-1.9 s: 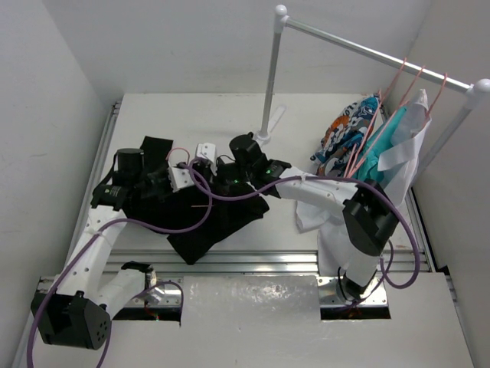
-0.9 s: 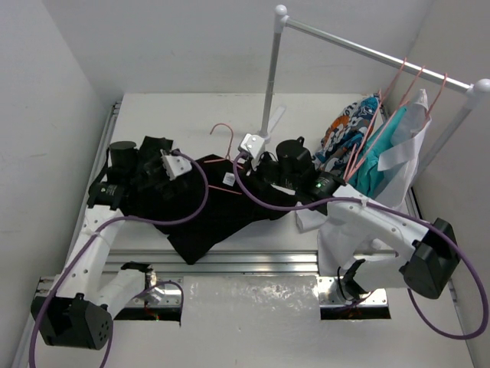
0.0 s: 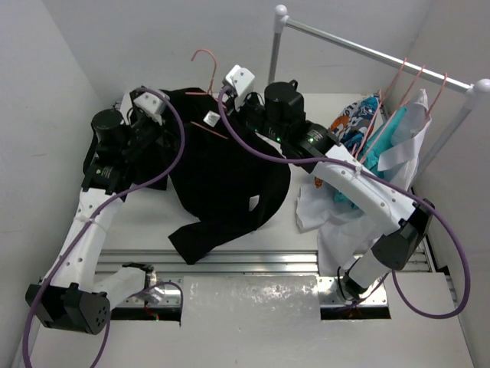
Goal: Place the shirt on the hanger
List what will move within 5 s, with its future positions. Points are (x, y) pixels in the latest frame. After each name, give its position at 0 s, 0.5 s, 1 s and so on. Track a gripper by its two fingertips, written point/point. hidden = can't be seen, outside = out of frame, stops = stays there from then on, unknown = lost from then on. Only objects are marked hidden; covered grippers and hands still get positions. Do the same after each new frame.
black shirt: (208, 166) (211, 165) (211, 167) (215, 167) (220, 169) (221, 177) (219, 185) (220, 189) (226, 183) (228, 184) (228, 189)
pink wire hanger: (208, 110) (211, 110) (211, 114) (221, 117) (229, 120) (223, 131) (216, 140) (216, 150) (214, 146) (214, 146) (214, 154)
robot's left gripper: (169, 109)/(194, 125) (177, 97)/(197, 107) (186, 104)/(186, 104) (169, 106)/(169, 106) (188, 120)/(202, 133) (189, 114)/(203, 129) (200, 122)/(205, 129) (205, 140)/(205, 140) (203, 139)/(203, 139) (203, 140)/(203, 140) (202, 147)/(202, 147)
robot's right gripper: (222, 110)/(222, 110) (222, 113)/(222, 113) (223, 119)/(223, 119) (239, 114)/(239, 114) (242, 117)/(242, 117) (237, 130)/(237, 130) (227, 141)/(227, 141) (228, 146)/(228, 146) (233, 149)/(239, 131) (227, 146)/(228, 138) (226, 153)/(226, 153)

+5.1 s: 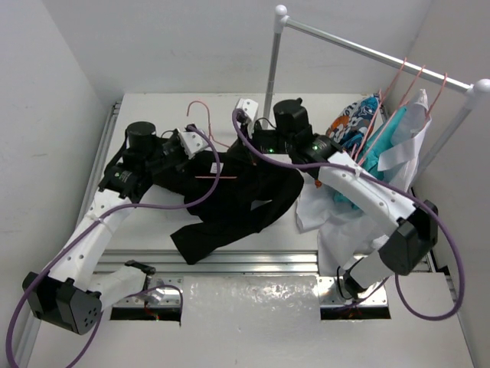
black shirt: (227, 189) (226, 192) (231, 186) (240, 181) (255, 170) (276, 159) stops
pink wire hanger: (214, 156) (233, 154) (264, 145) (284, 138) (310, 104) (333, 69) (341, 72) (333, 79) (326, 81) stops
robot's left gripper: (202, 148)/(202, 148) (195, 125)/(215, 149) (192, 122)/(214, 145) (191, 122)/(213, 144) (191, 124)/(213, 145) (191, 123)/(213, 145) (192, 124)/(213, 146) (191, 123)/(212, 146) (191, 124)/(213, 147) (191, 127)/(212, 150) (171, 121)/(198, 137)
robot's right gripper: (226, 154)/(226, 154) (244, 160)/(244, 160) (269, 152)/(269, 152) (287, 148)/(287, 148) (309, 108)/(309, 108) (337, 83)/(337, 83) (345, 88)/(345, 88) (337, 94)/(337, 94) (320, 93)/(337, 91) (293, 83)/(316, 77) (245, 108)/(269, 94)

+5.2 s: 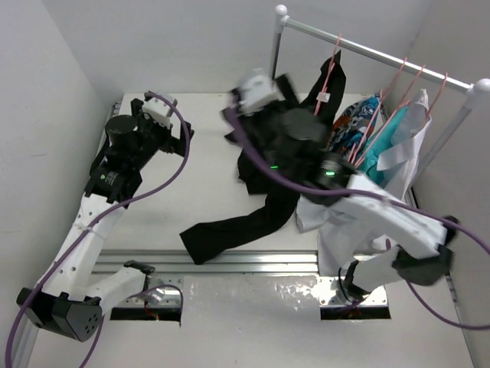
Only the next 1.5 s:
robot's left gripper: (163, 118)/(192, 131) (164, 134)/(191, 146) (162, 167)/(187, 181) (160, 182)/(184, 195)
robot's right gripper: (240, 100)/(272, 81) (227, 209)/(243, 184) (243, 216)/(261, 198) (253, 215)/(272, 198)

